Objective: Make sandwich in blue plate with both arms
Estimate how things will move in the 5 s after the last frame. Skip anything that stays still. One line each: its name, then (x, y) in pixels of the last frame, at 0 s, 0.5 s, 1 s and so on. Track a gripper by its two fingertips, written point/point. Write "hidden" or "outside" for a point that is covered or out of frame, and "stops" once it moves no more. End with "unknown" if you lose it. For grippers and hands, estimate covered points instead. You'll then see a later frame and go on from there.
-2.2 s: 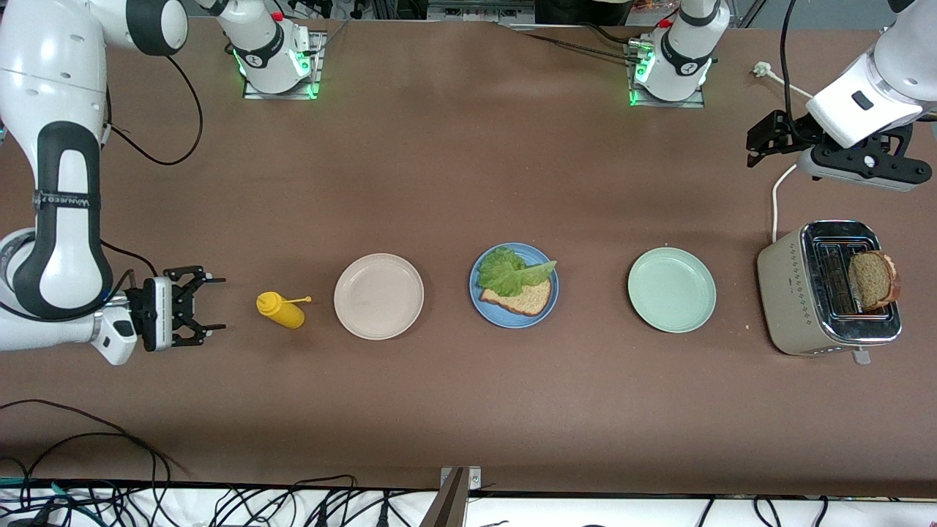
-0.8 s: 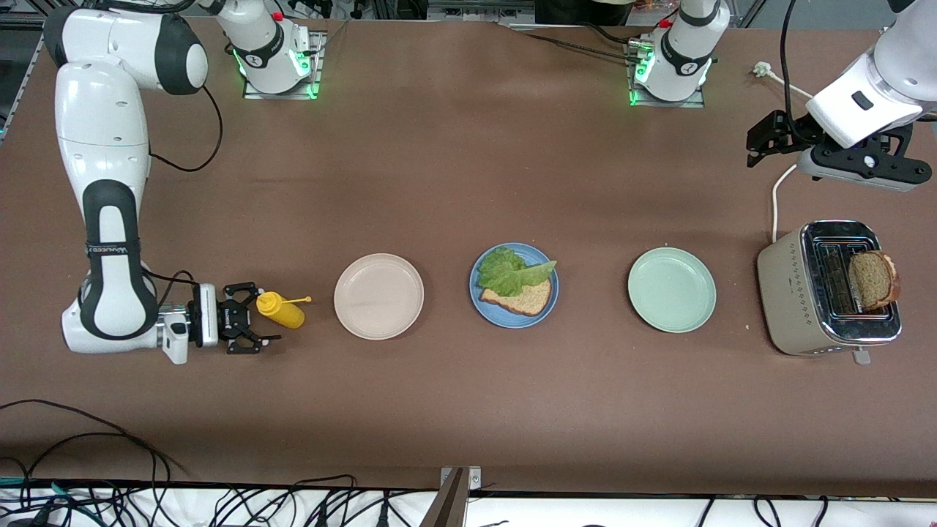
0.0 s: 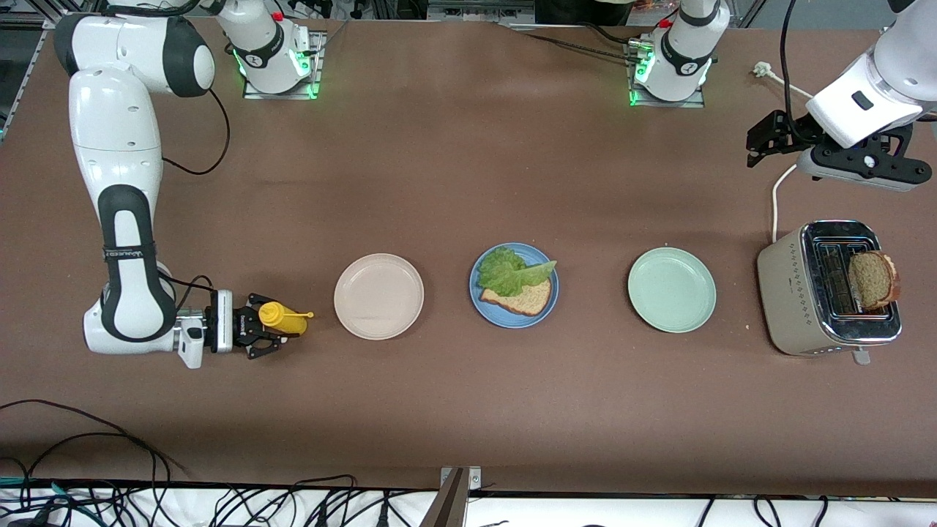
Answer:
yellow mustard bottle: (284, 318) (292, 324) (296, 326) (326, 316) (370, 299) (400, 282) (425, 267) (440, 259) stops
robot's right gripper: (296, 334)/(296, 314) (301, 337)/(301, 319) (292, 334)/(293, 319) (301, 321)/(304, 306) (328, 294)/(334, 279) (369, 273)/(376, 259) (405, 255)/(411, 243) (405, 259)/(410, 249) stops

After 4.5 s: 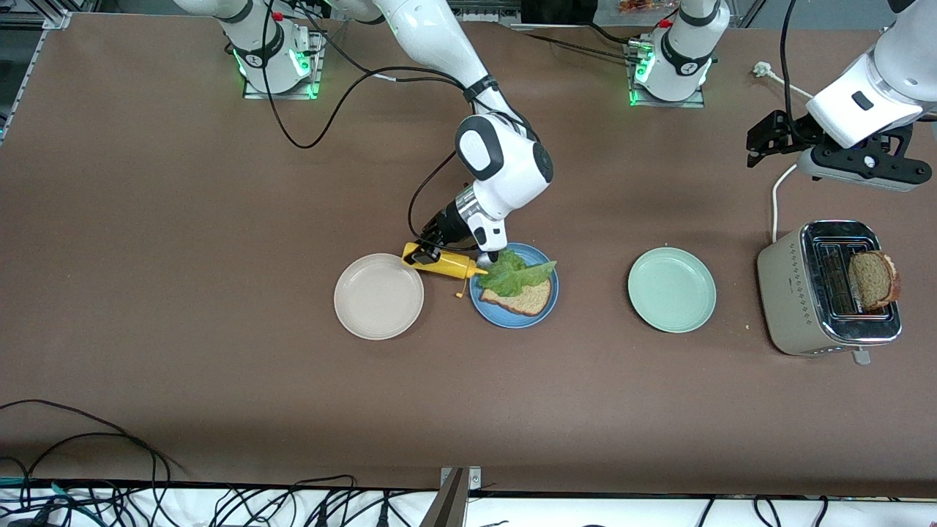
yellow mustard bottle: (442, 262) (442, 262) (439, 265) (400, 282) (363, 302) (322, 307) (286, 310) stops
robot's right gripper: (407, 261)/(410, 252) (406, 261)/(409, 252) (406, 264)/(410, 254) (365, 283)/(371, 270) (325, 299)/(331, 284) (307, 308)/(309, 293) (282, 313)/(282, 297) (283, 313)/(281, 298) (301, 317)/(299, 304) (309, 319)/(307, 306) (307, 323)/(305, 305)

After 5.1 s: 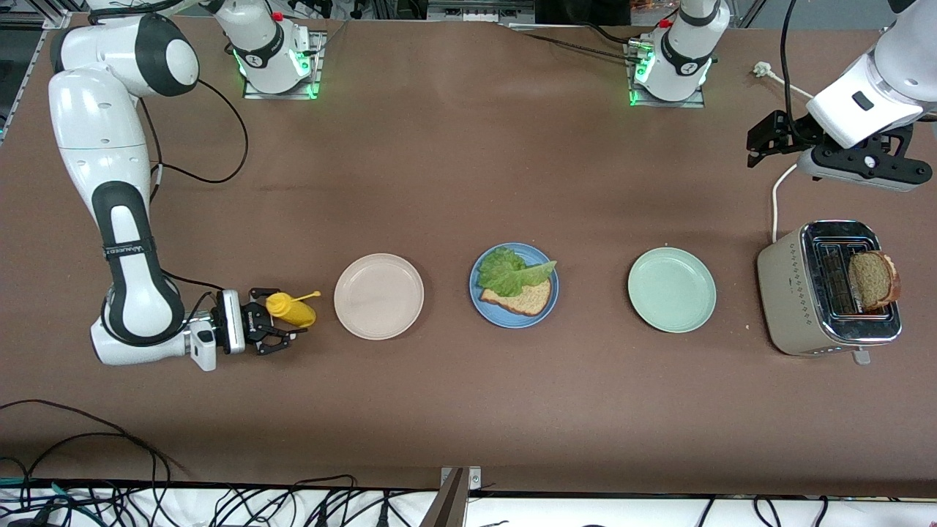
robot's left gripper: (752, 162)/(812, 174) (752, 162)/(812, 174) (751, 163)/(811, 175) (765, 174)/(823, 183) (802, 197)/(855, 198) (838, 221)/(887, 220) (856, 253)/(901, 255) (865, 266)/(910, 269) (868, 272)/(914, 276) (868, 273)/(906, 275) (874, 274)/(887, 275)
robot's right gripper: (305, 327)/(301, 302) (291, 335)/(286, 297) (261, 335)/(256, 296) (213, 334)/(209, 292) (179, 326)/(184, 281) (163, 310)/(180, 267) (149, 284)/(180, 248) (136, 258)/(182, 232) (131, 234)/(182, 210) (109, 223)/(164, 203) (96, 222)/(156, 208)

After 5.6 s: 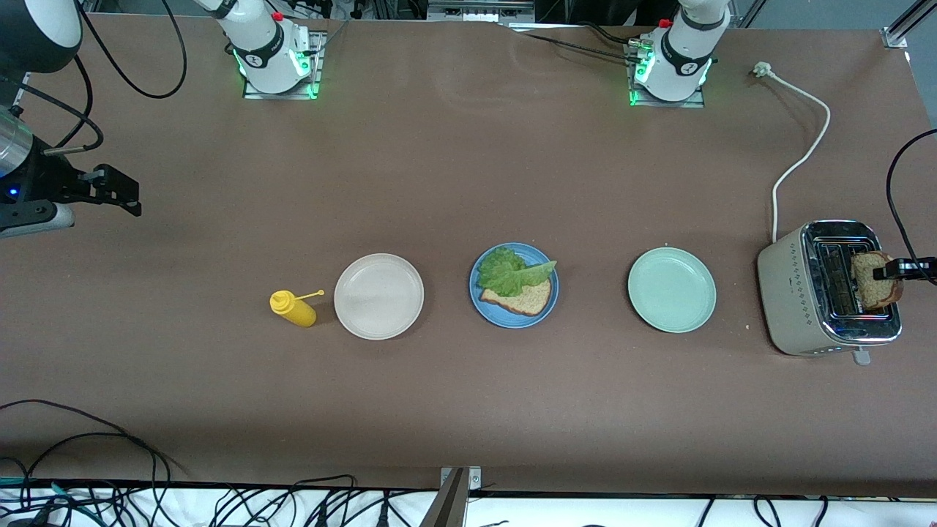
toasted bread slice: (876, 280) (873, 282) (839, 272) (771, 257) (700, 250) (631, 244) (565, 241) (532, 254) (518, 260) (514, 265) (517, 269)
robot's left gripper: (877, 275)/(881, 275) (876, 276)/(880, 277) (857, 263)/(863, 265) (795, 237)/(800, 240) (736, 228)/(741, 231) (655, 218)/(657, 222) (587, 241)/(588, 242) (543, 251)/(544, 252) (535, 259)/(537, 260) (532, 262)/(535, 267) (541, 262)/(554, 281)
robot's right gripper: (74, 220)/(136, 211) (68, 222)/(130, 216) (72, 232)/(134, 226) (65, 232)/(128, 227) (63, 231)/(126, 228) (61, 231)/(125, 228) (57, 230)/(121, 228) stops

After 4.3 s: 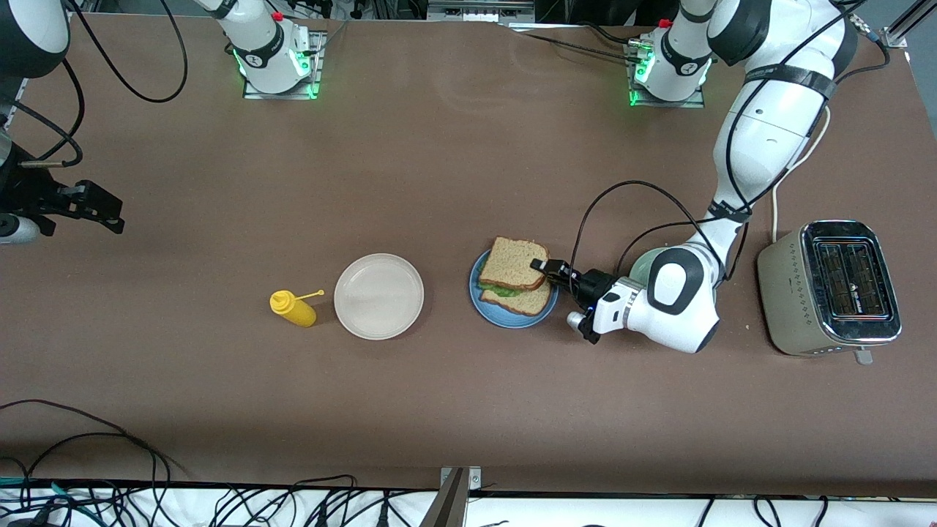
robot's left gripper: (532, 262)/(533, 264) (536, 262)/(546, 276) (557, 264)/(574, 289) (586, 267)/(617, 291) (634, 242)/(680, 262) (713, 215)/(769, 231) (719, 175)/(775, 188) (725, 173)/(781, 184) stops

